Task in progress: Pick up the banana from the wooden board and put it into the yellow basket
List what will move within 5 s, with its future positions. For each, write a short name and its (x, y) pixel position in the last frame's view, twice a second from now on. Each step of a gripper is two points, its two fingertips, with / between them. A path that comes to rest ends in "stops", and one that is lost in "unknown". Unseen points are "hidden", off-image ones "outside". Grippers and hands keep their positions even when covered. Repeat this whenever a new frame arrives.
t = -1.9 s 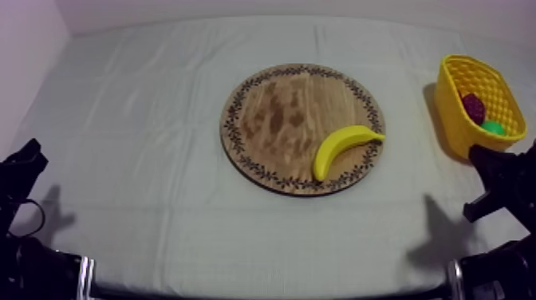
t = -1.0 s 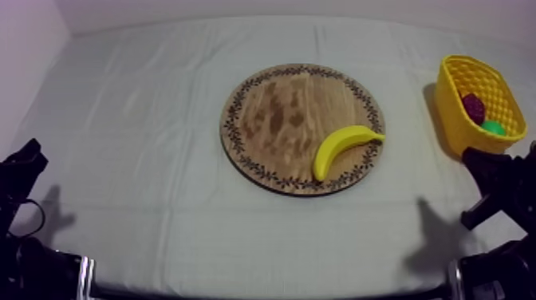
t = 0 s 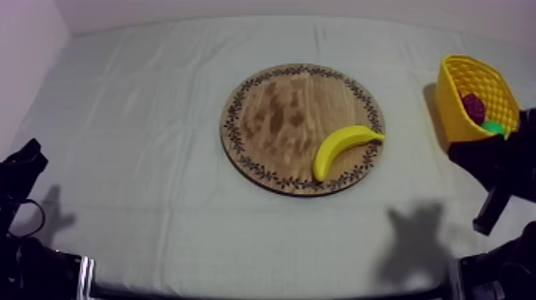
robot's right gripper: (453, 146)/(453, 146) (437, 94)/(438, 94) (372, 98)/(372, 98) (352, 86)/(352, 86) (364, 61)/(363, 59) (367, 85)/(349, 37) (364, 106)/(344, 43) (350, 145)/(331, 89) (340, 156)/(323, 106) (335, 168)/(322, 121) (329, 154)/(323, 131)

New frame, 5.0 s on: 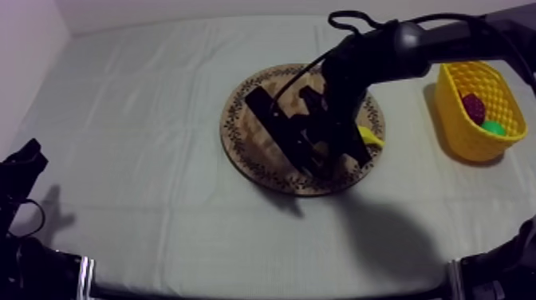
yellow banana: (340, 143) (337, 121) (331, 67) (341, 22) (380, 20) (435, 21) (493, 37) (505, 65) (495, 88) (475, 98) (465, 100)
robot's right gripper: (329, 154)/(323, 131) (328, 143)/(323, 124) (316, 67)/(312, 44) (321, 26)/(321, 1) (361, 19)/outside (421, 14)/(435, 3) (488, 28)/(503, 23) (503, 53)/(518, 49) (492, 79)/(508, 76) (480, 84)/(514, 80) (494, 67)/(525, 65)

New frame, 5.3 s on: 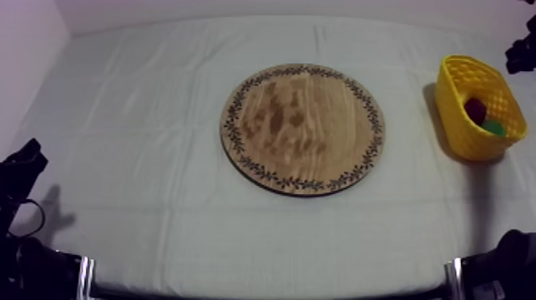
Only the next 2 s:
robot's right gripper: (510, 61)/(532, 60) (519, 83)/(527, 82) (513, 112)/(514, 112) (499, 139)/(499, 139) (494, 149)/(495, 149)

